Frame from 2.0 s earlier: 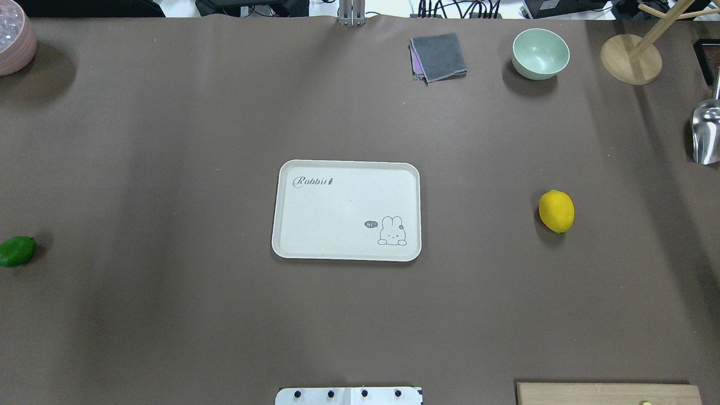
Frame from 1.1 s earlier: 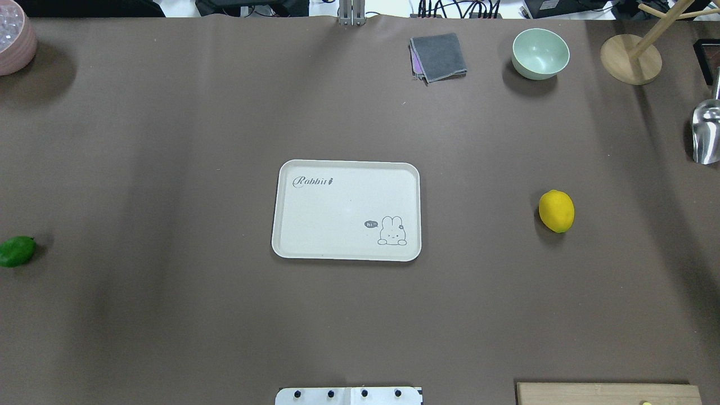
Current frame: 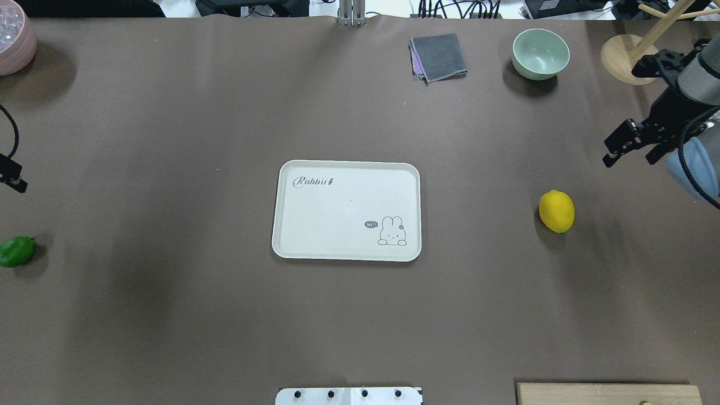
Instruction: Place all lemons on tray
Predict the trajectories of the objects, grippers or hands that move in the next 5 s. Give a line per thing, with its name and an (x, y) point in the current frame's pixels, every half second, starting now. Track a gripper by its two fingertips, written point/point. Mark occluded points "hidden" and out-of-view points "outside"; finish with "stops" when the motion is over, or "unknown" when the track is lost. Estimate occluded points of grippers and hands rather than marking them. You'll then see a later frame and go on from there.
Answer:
yellow lemon: (556, 211) (556, 211) (556, 211) (556, 211) (556, 211) (532, 200) (494, 181) (453, 177) (426, 189) (409, 199) (403, 198)
robot's left gripper: outside/(23, 187) outside/(34, 246) outside/(22, 259) outside/(14, 261) outside/(20, 258) outside/(25, 255) outside/(29, 252) outside/(31, 253) (2, 251)/(34, 263) (3, 256)/(30, 266) (8, 254)/(25, 259)
robot's right gripper: (608, 163)/(649, 160) (568, 176)/(606, 170) (549, 192)/(586, 184) (542, 205)/(578, 198) (540, 214)/(574, 207) (540, 215)/(565, 209) (489, 180)/(514, 173) (437, 182)/(465, 179) (399, 186)/(426, 182) (390, 203)/(416, 197) (391, 205)/(418, 199)

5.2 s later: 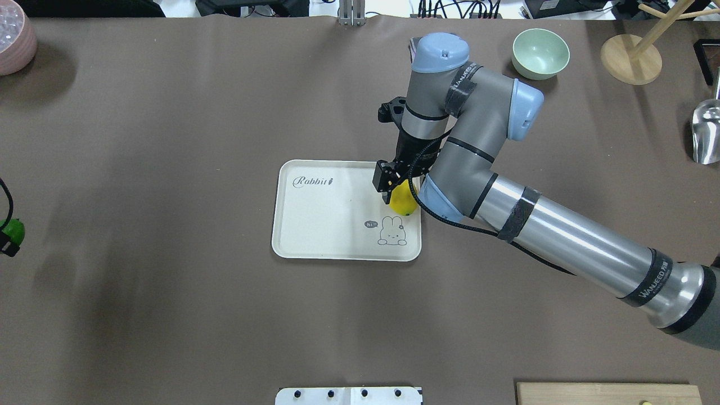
green lemon: (7, 235) (23, 201) (126, 181) (250, 192) (310, 198) (326, 208) (336, 216) stops
robot's left gripper: (1, 246)/(18, 251) (10, 215)/(30, 218) (122, 190)/(144, 188) (249, 204)/(271, 204) (307, 206)/(329, 206) (304, 216)/(332, 218) (246, 174)/(286, 176) (121, 98)/(168, 113) outside/(3, 119) outside outside
robot's right gripper: (390, 200)/(422, 193) (406, 163)/(444, 158) (470, 147)/(505, 141) (526, 158)/(557, 146) (599, 152)/(634, 138) (681, 157)/outside outside outside outside outside outside

